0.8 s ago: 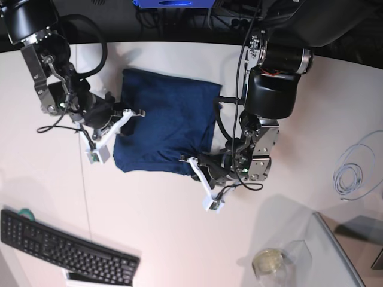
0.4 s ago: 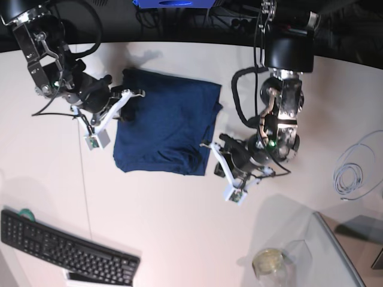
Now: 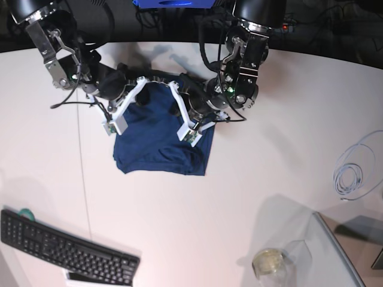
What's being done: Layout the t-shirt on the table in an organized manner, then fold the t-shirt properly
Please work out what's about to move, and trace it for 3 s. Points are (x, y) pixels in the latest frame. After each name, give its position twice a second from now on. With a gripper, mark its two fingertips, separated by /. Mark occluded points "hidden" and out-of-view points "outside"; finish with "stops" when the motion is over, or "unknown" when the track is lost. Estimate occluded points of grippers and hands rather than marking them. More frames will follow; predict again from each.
robot's left gripper: (172, 111)/(172, 111) (189, 127)/(188, 127) (257, 48)/(257, 48) (254, 0)/(254, 0) outside (232, 10)/(232, 10) (247, 11)/(247, 11)
robot's right gripper: (145, 107)/(145, 107) (138, 109)/(138, 109) (98, 48)/(98, 48) outside outside outside (96, 8)/(96, 8)

